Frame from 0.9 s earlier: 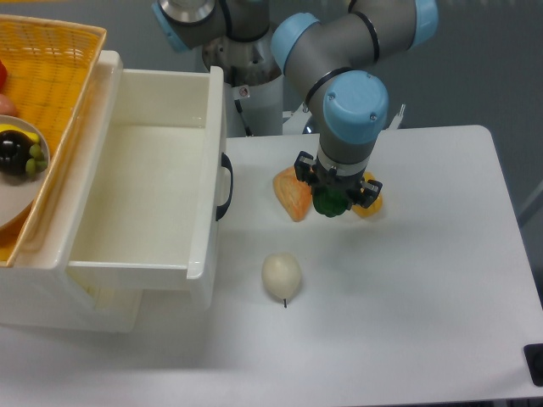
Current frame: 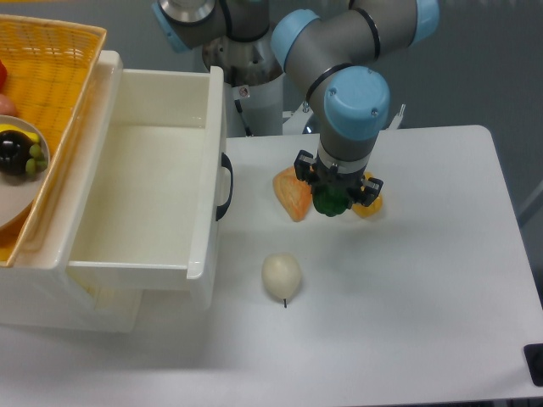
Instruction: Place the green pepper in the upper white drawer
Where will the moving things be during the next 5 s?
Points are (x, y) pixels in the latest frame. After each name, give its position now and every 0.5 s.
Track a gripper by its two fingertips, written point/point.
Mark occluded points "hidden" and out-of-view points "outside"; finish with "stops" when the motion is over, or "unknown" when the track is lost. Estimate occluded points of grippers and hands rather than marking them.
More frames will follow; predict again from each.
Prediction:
green bell pepper: (331, 198) (300, 174) (269, 150) (238, 125) (197, 125) (174, 138) (168, 149) (165, 153) (168, 163) (156, 203) (155, 204)
gripper: (340, 204)/(320, 196) (326, 184)/(304, 179) (289, 151)/(265, 147) (248, 137)/(223, 133) (210, 138)/(182, 134) (183, 151)/(156, 145) (179, 161)/(153, 155) (176, 163)/(148, 157) (183, 164)/(141, 154) (187, 162)/(134, 148) (213, 149)/(156, 138)

